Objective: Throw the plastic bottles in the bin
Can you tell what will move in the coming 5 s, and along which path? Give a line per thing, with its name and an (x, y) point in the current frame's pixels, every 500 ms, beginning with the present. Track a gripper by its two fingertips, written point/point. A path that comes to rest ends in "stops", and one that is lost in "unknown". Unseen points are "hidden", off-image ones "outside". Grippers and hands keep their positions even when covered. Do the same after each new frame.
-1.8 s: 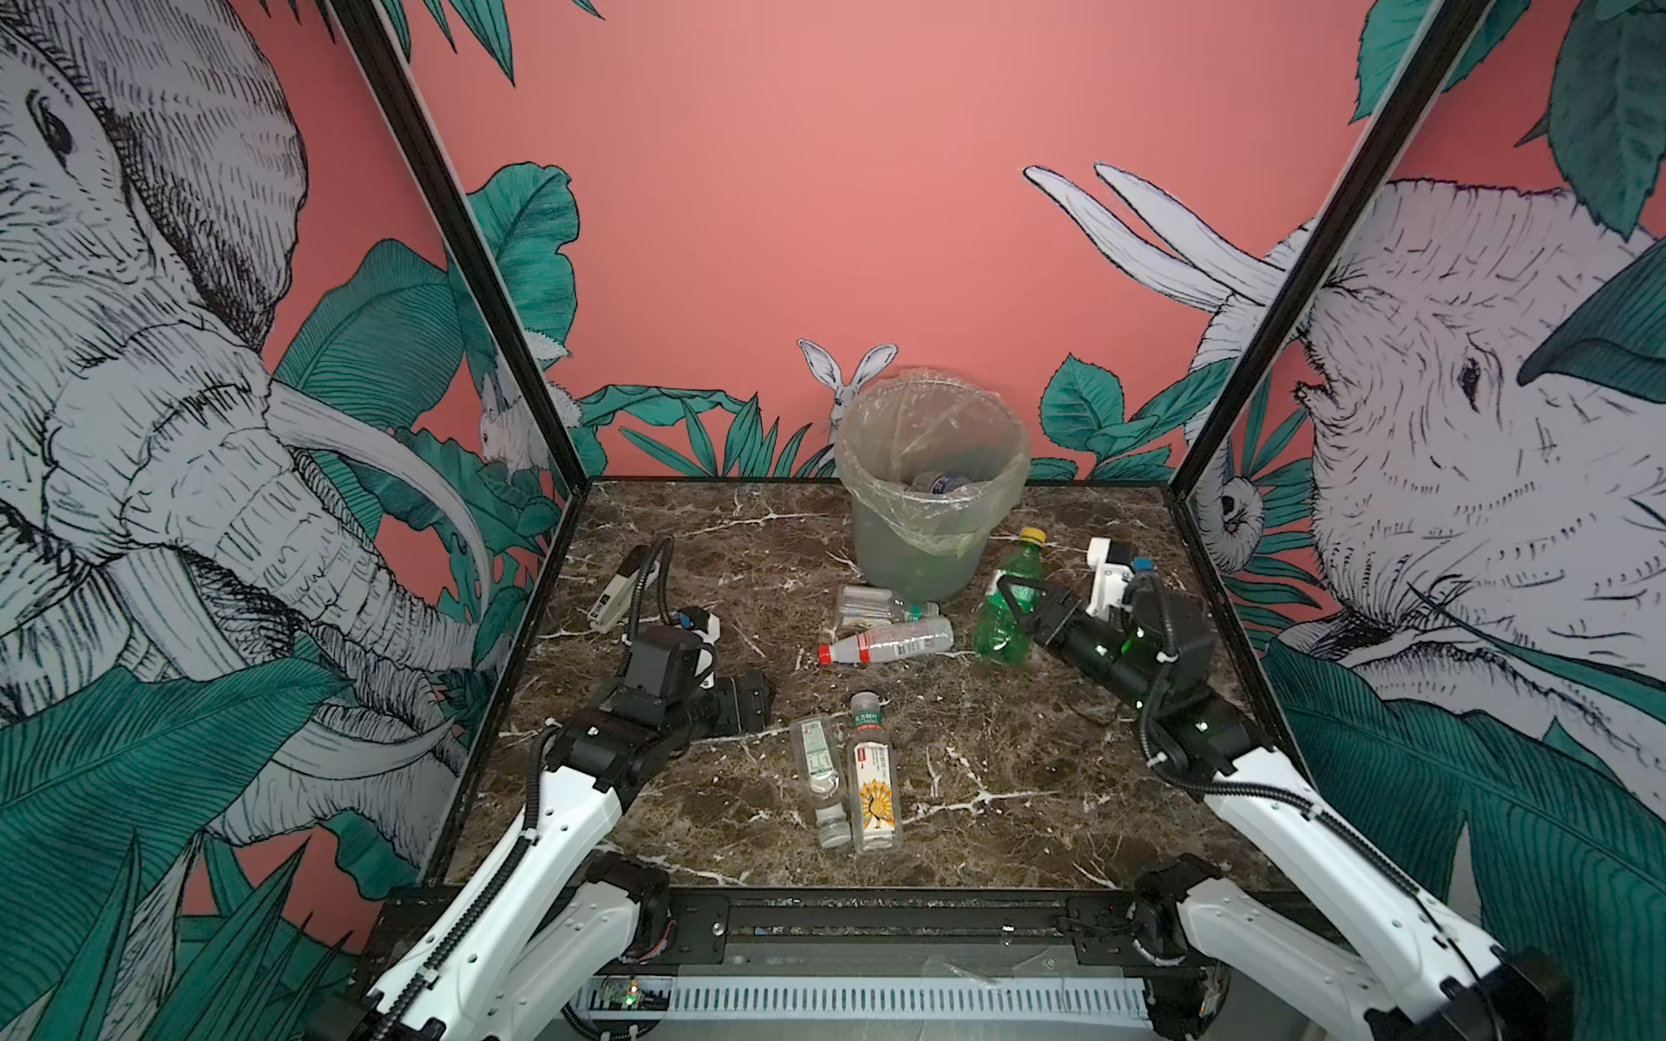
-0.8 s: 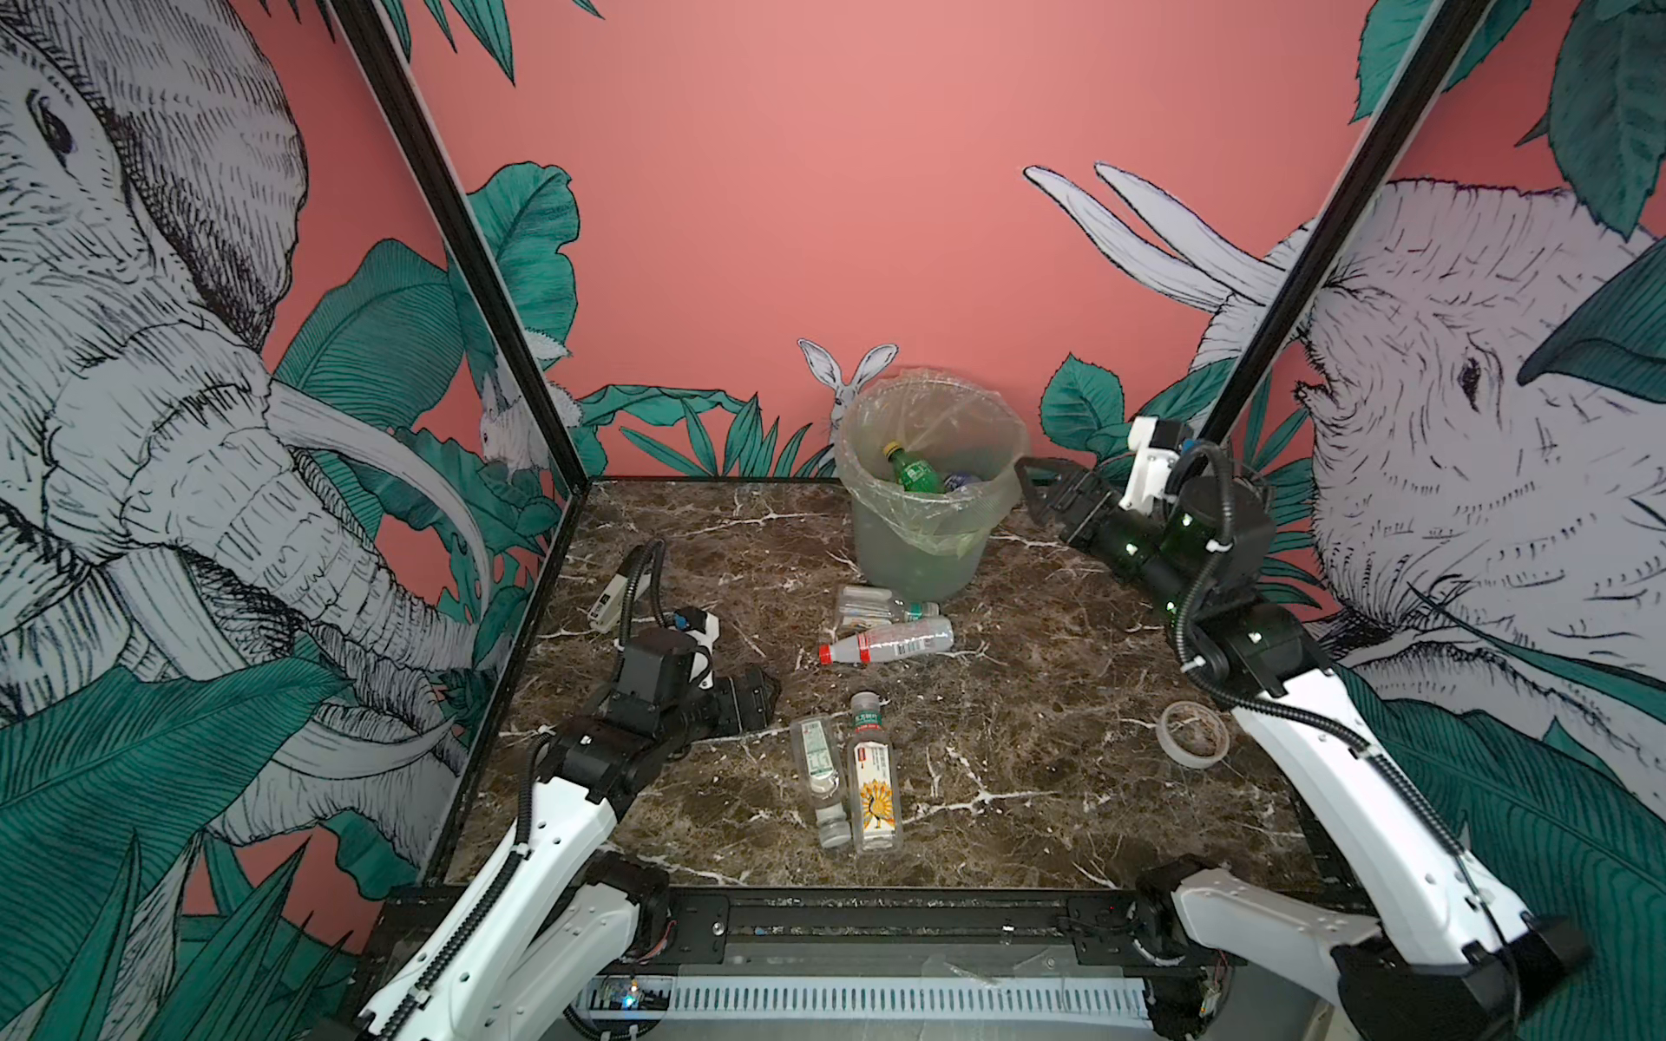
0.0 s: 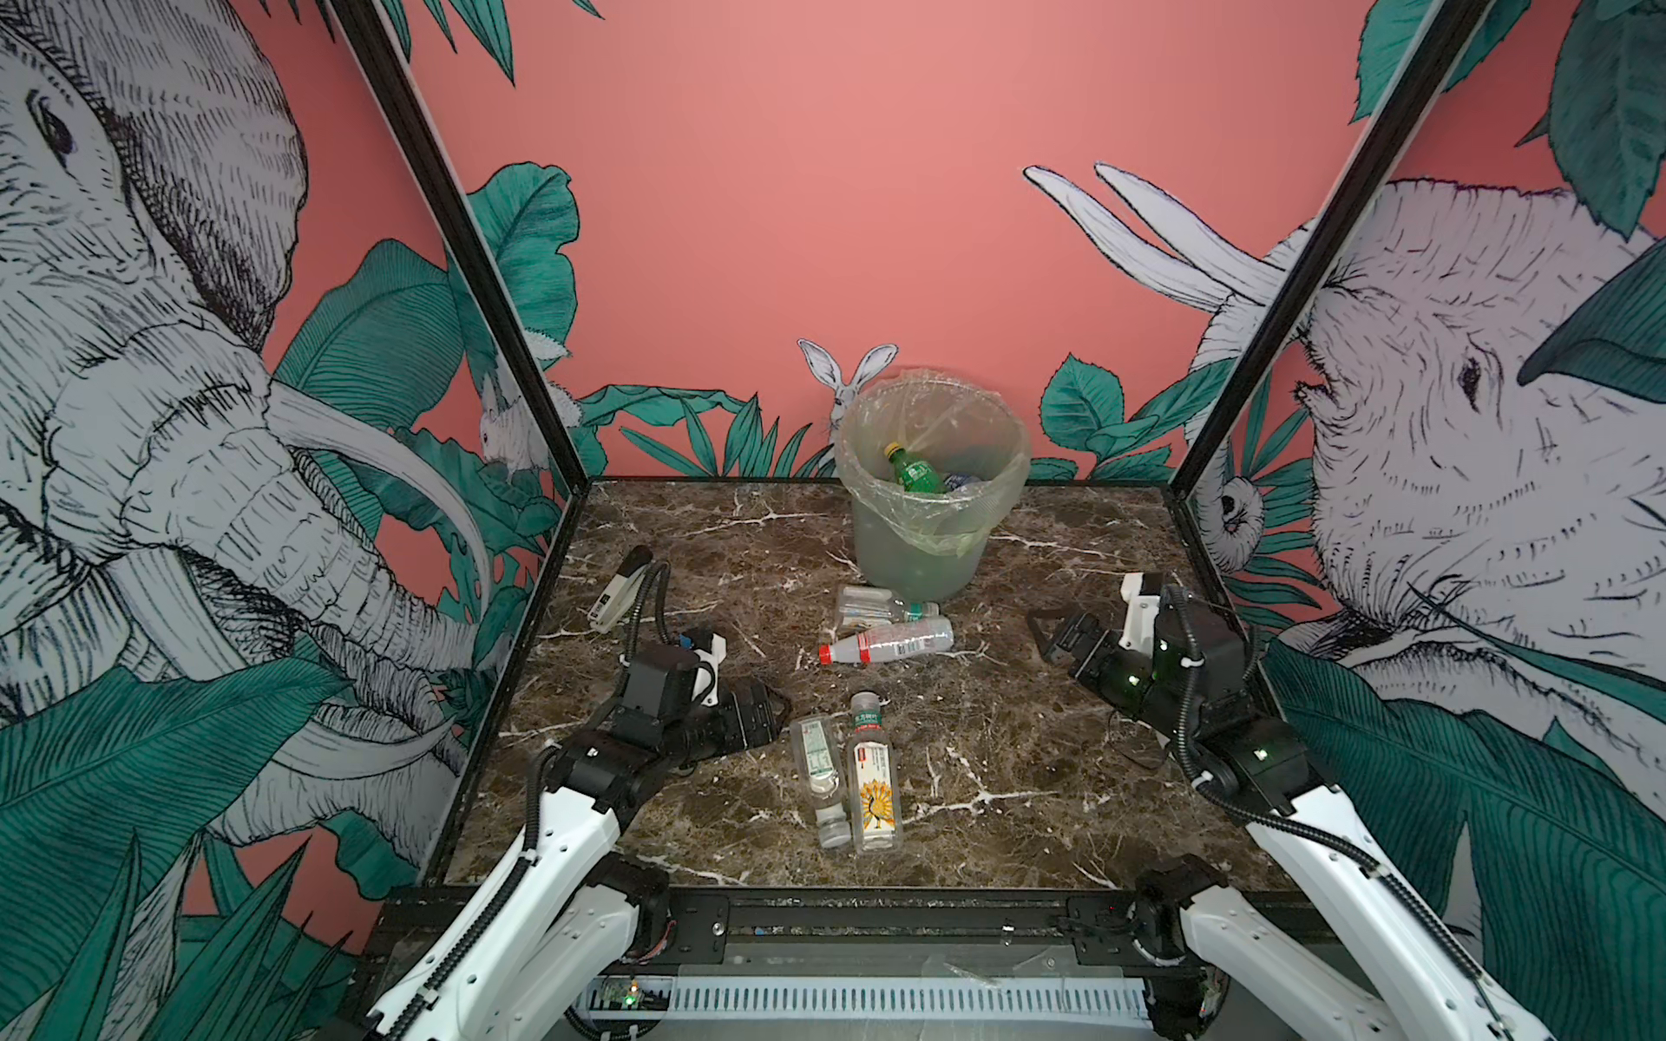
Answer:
robot's left gripper: (738, 722)/(791, 706) (744, 738)/(793, 714) (757, 745)/(808, 723) (773, 751)/(828, 733) (776, 759)/(833, 742) (778, 763)/(835, 747) (781, 757)/(830, 740) (797, 745)/(832, 732) (799, 740)/(831, 729) stops
robot's right gripper: (1029, 616)/(1072, 647) (1025, 650)/(1073, 681) (1017, 660)/(1065, 691) stops

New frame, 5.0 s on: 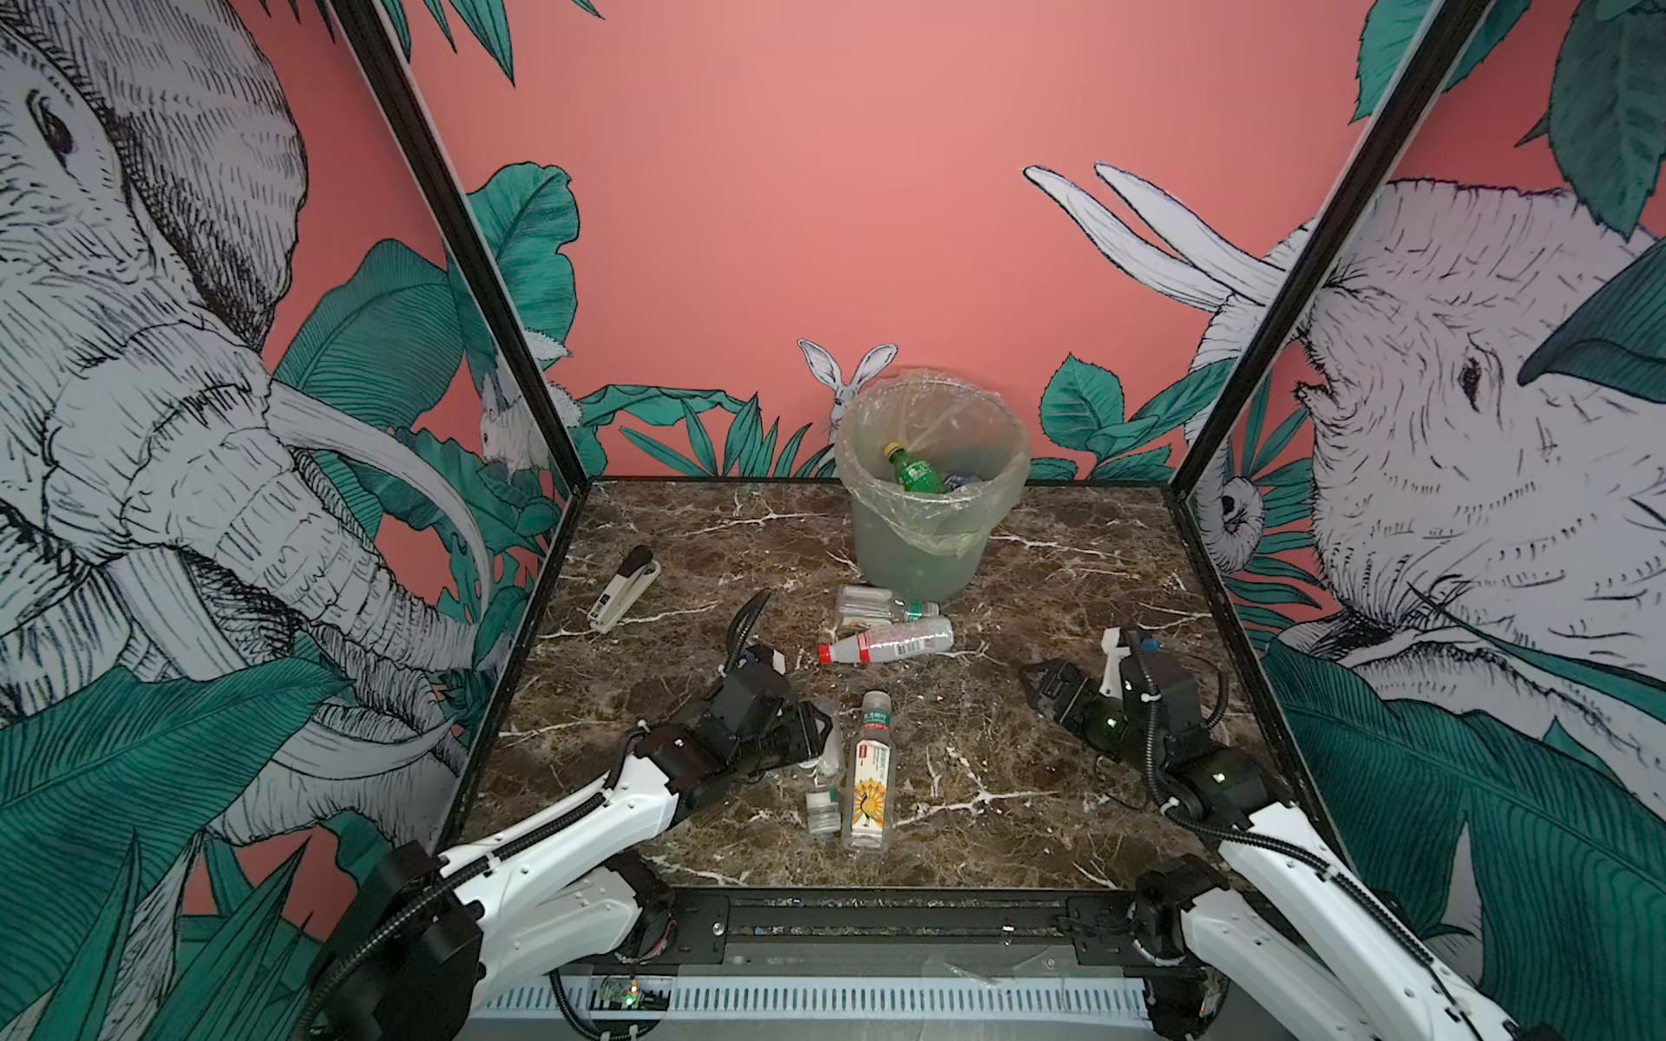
clear bottle with pale label: (823, 768) (824, 751) (830, 722) (828, 678) (856, 607) (908, 521) (950, 454) stops
robot's left gripper: (803, 732)/(830, 723) (808, 722)/(834, 714) (812, 691)/(838, 684) (815, 636)/(841, 630) (801, 624)/(826, 616) (883, 397)/(921, 384) (863, 366)/(909, 342) (797, 410)/(853, 411) (766, 547)/(824, 547) (752, 611)/(810, 609) (734, 651)/(794, 642)
robot's right gripper: (1022, 671)/(1068, 702) (1022, 671)/(1068, 703) (1020, 672)/(1067, 704) (1016, 673)/(1063, 705) (1014, 674)/(1061, 707) (1011, 672)/(1059, 704) (1016, 671)/(1063, 702) (1014, 675)/(1061, 707) (1006, 692)/(1054, 724) (994, 716)/(1044, 746) (969, 743)/(1022, 768)

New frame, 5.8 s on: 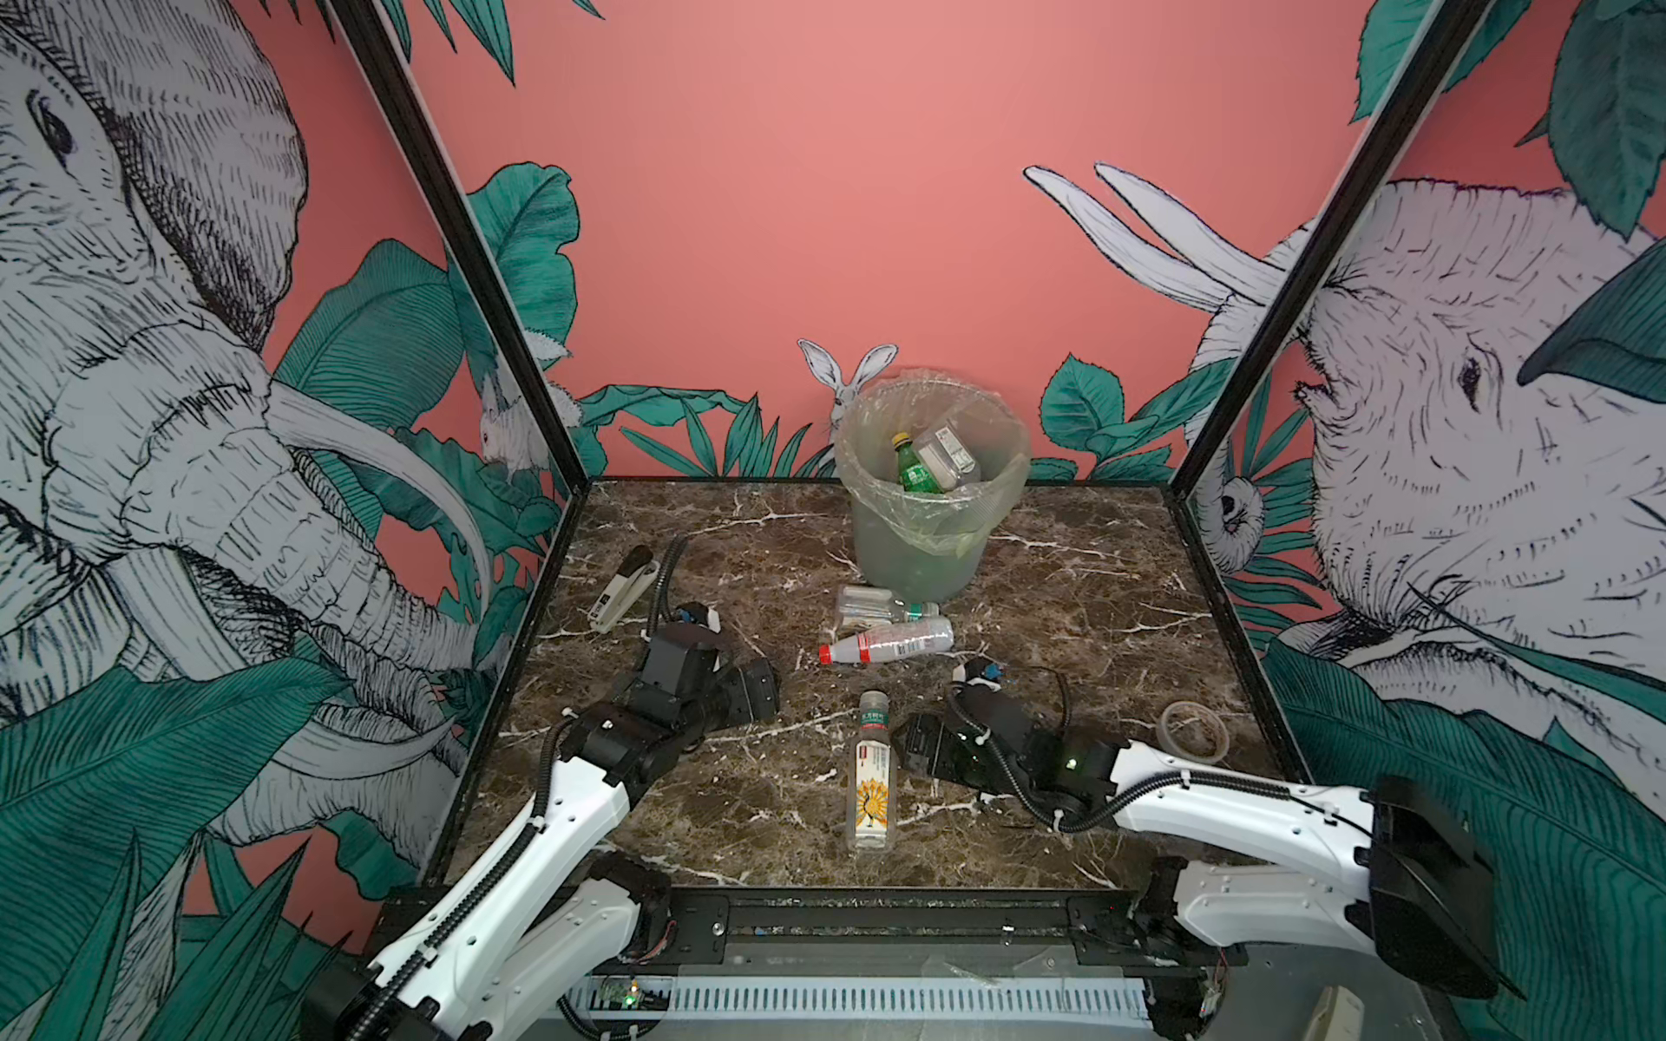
bottle with yellow and white label: (872, 773) (872, 773) (872, 773) (872, 773) (869, 771) (873, 769) (891, 750) (916, 719) (955, 687) (994, 665) (1018, 635)
robot's right gripper: (893, 738)/(951, 754) (861, 739)/(923, 751) (839, 753)/(904, 760) (837, 773)/(896, 776) (841, 773)/(890, 776) (843, 773)/(883, 775) (862, 750)/(897, 756) (897, 712)/(928, 724) (942, 682)/(971, 695) (981, 656)/(1009, 667) (1010, 661)/(1039, 669)

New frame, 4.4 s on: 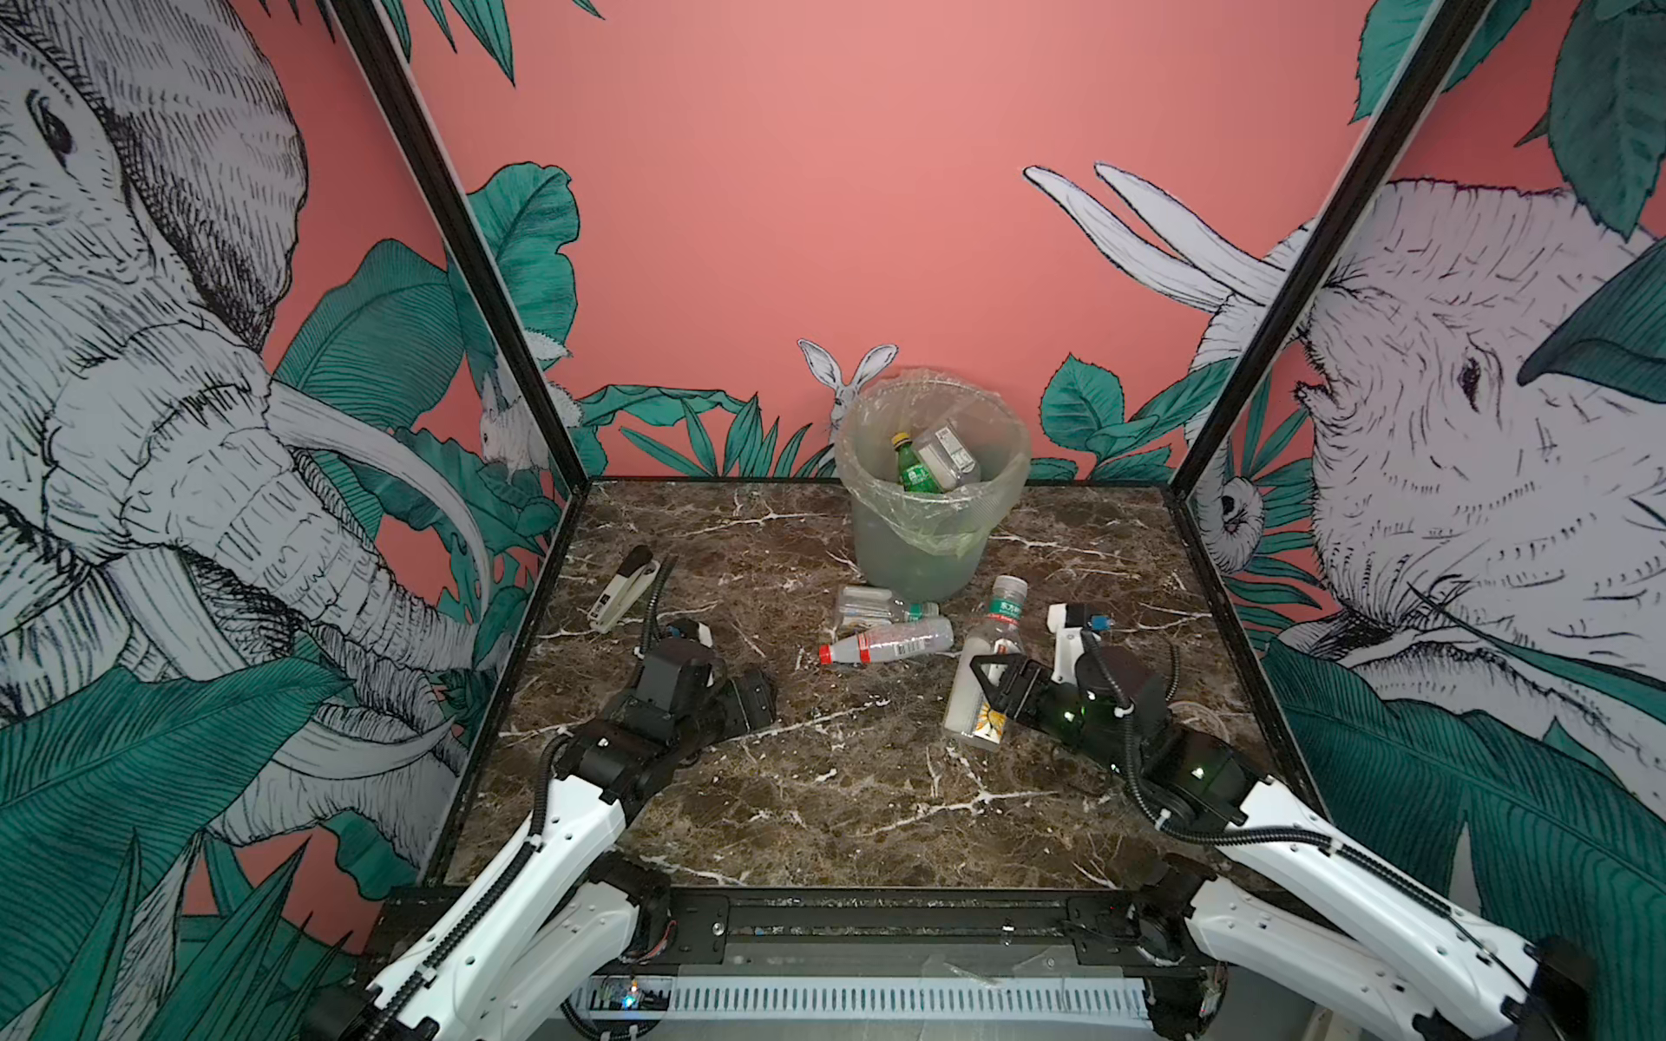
bottle with yellow and white label: (987, 666) (1023, 661) (995, 534) (925, 460) (909, 456) stops
robot's left gripper: (716, 707)/(774, 687) (718, 709)/(775, 687) (721, 713)/(777, 690) (730, 708)/(783, 682) (739, 703)/(792, 680) (740, 707)/(791, 678) (736, 703)/(784, 664) (755, 681)/(804, 645) (767, 659)/(820, 633) (763, 639)/(820, 628) (755, 648)/(814, 640)
robot's right gripper: (973, 661)/(1002, 673) (1008, 662)/(1036, 670) (980, 519)/(1016, 528) (945, 380)/(999, 411) (1026, 460)/(1080, 486) (1025, 572)/(1082, 596) (1027, 634)/(1086, 658) (1012, 675)/(1061, 710) (969, 671)/(1009, 712) (939, 636)/(973, 683) (913, 613)/(940, 658)

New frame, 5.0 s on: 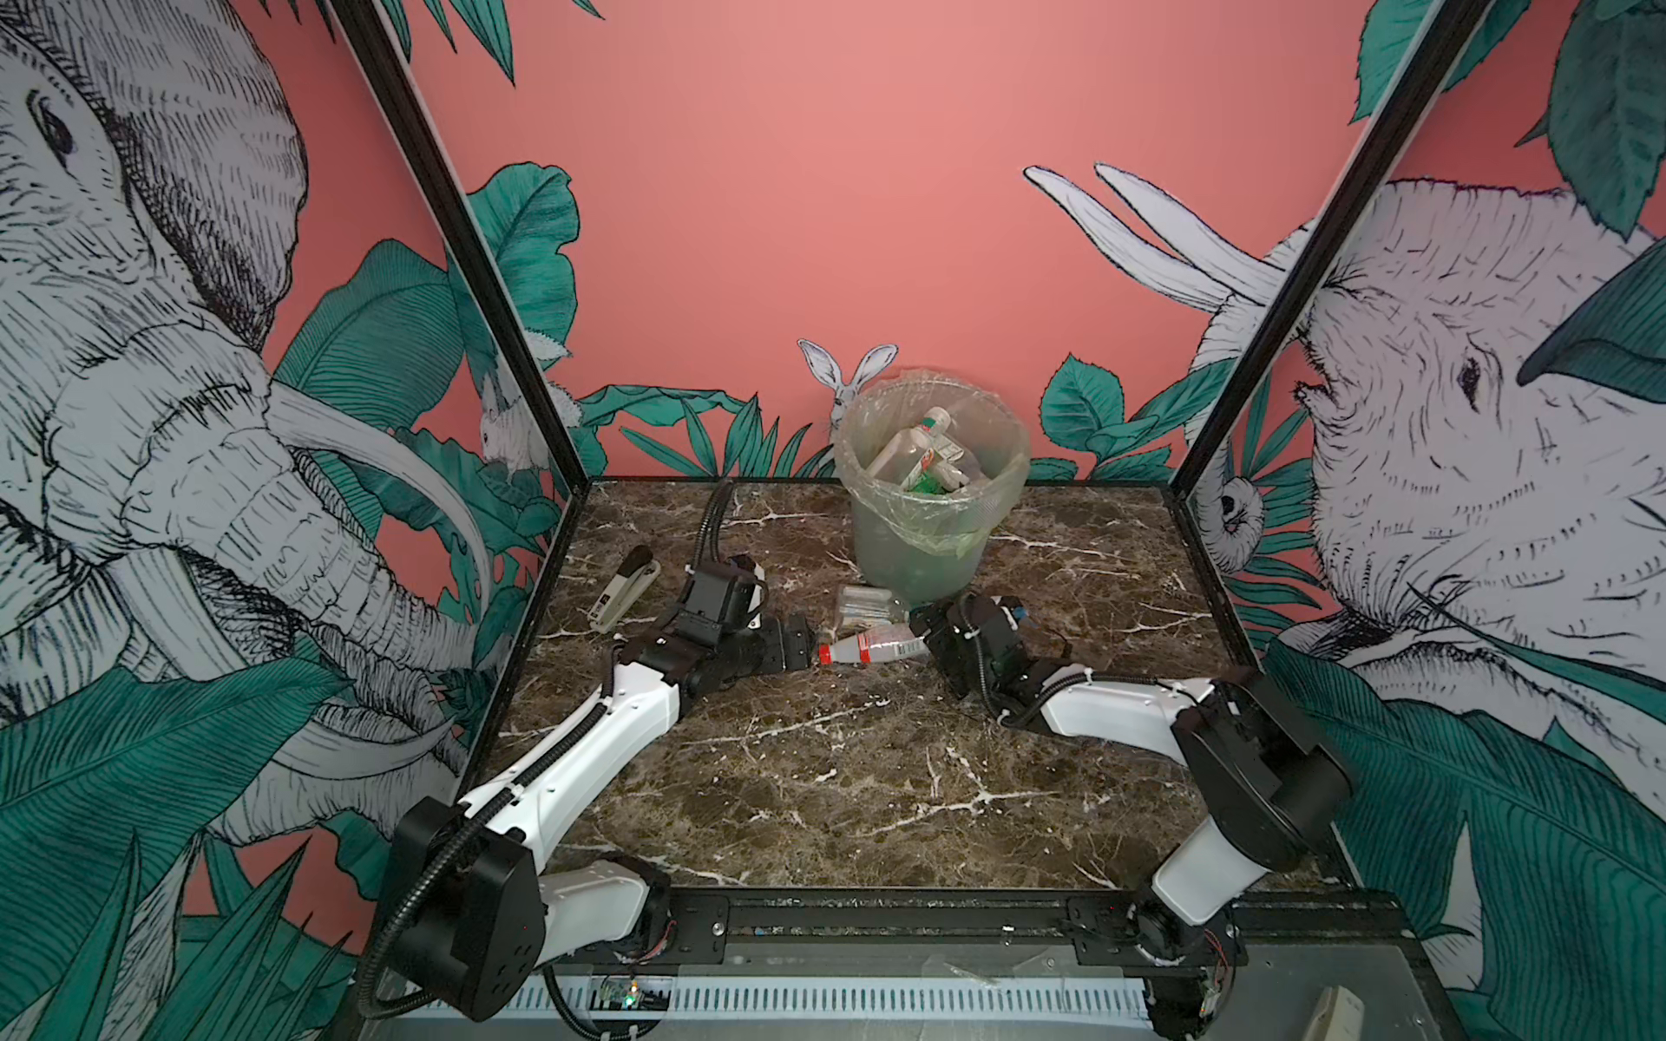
white bottle with red cap: (888, 643) (885, 645) (885, 645) (905, 663) (922, 655) (969, 645) (995, 637) (1010, 630) (1009, 604) (981, 411) (948, 462)
robot's left gripper: (755, 648)/(814, 640) (747, 659)/(807, 651) (745, 664)/(804, 656) (738, 666)/(799, 658) (734, 674)/(795, 665) stops
robot's right gripper: (913, 613)/(940, 658) (912, 610)/(934, 652) (910, 616)/(927, 650) (932, 629)/(945, 655) (941, 617)/(955, 640) (985, 601)/(1000, 621) (1011, 600)/(1028, 618) (1029, 589)/(1046, 605) (1023, 575)/(1041, 591) (995, 325)/(1038, 369) (1078, 419)/(1128, 460)

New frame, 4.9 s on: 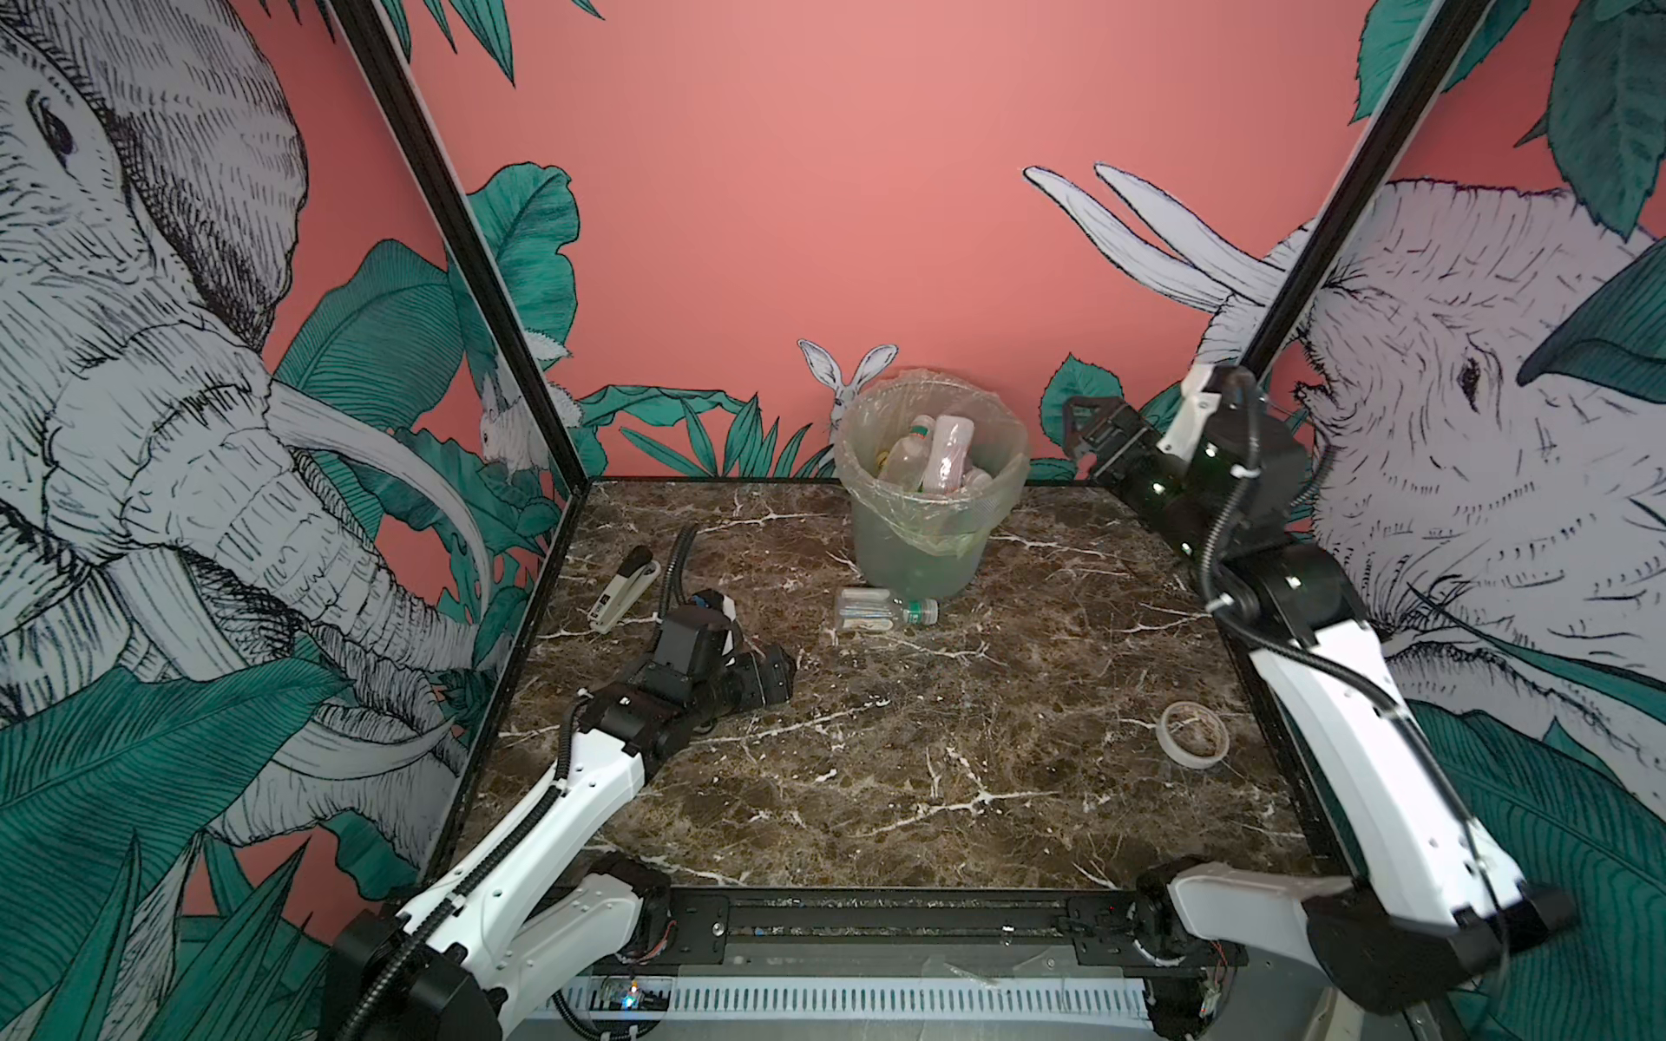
robot's left gripper: (735, 680)/(793, 665) (735, 680)/(793, 662) (746, 689)/(800, 664) (762, 682)/(811, 647) (787, 663)/(830, 619) (803, 653)/(837, 600) (825, 654)/(848, 598) (848, 645)/(866, 589) (853, 636)/(865, 580) (846, 635)/(853, 593) (836, 642)/(843, 604)
robot's right gripper: (1063, 402)/(1113, 444) (1050, 572)/(1103, 608) (1049, 630)/(1098, 668) (1044, 648)/(1094, 684) (1044, 653)/(1096, 687) (1050, 660)/(1106, 691) stops

